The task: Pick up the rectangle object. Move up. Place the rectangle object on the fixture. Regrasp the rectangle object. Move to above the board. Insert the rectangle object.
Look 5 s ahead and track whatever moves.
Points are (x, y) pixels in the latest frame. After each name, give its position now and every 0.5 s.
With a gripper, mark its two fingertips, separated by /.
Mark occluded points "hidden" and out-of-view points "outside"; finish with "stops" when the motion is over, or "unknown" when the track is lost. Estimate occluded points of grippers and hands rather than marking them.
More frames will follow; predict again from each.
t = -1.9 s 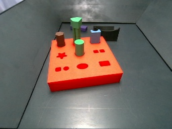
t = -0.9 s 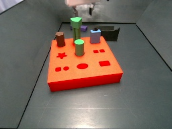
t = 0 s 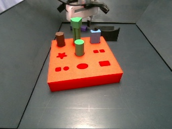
purple rectangular block: (79, 28) (80, 28) (80, 27) (80, 26) (80, 20) (80, 13) (80, 5) hidden (91, 0) (98, 1) (106, 1)
gripper: (89, 27)/(79, 31) (86, 29)/(82, 31) (86, 29)/(82, 30) (86, 28)/(81, 30) (86, 21)/(82, 23) (87, 14)/(82, 16) (87, 6)/(82, 7) outside (96, 0)/(89, 1) (106, 2)/(97, 3) (112, 2)/(104, 3)

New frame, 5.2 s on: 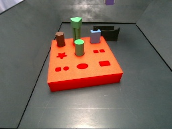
purple rectangular block: (109, 2) (108, 3) (108, 4) (107, 8) (107, 17) (106, 27) (106, 31) stops
gripper: (114, 3)/(106, 4) (114, 3)/(105, 4) (114, 3)/(105, 4) (113, 7)/(104, 8) (111, 23)/(104, 22) (111, 29)/(104, 29) (116, 29)/(100, 29) (119, 18)/(102, 18) (122, 6)/(103, 6) (124, 1)/outside (123, 1)/outside

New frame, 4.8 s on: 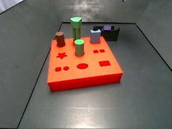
purple rectangular block: (106, 31) (106, 31) (106, 31) (106, 31) (106, 31) (106, 31) (106, 31) (106, 31) (106, 30) (108, 24) (112, 12)
gripper: (123, 1)/outside (122, 1)/outside outside outside outside (117, 5)/(99, 4) (115, 17)/(98, 18) (113, 28)/(98, 28) (114, 28)/(98, 29) (110, 27)/(103, 27) (115, 14)/(107, 14)

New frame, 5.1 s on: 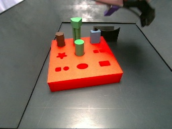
purple rectangular block: (113, 9) (113, 0) hidden hidden hidden hidden hidden (100, 7) (112, 30) (114, 46) (110, 48)
gripper: (116, 10)/(109, 10) outside outside outside outside outside outside (110, 1)/(96, 0) (120, 32)/(108, 33) (121, 44)/(110, 46) (115, 48)/(104, 49)

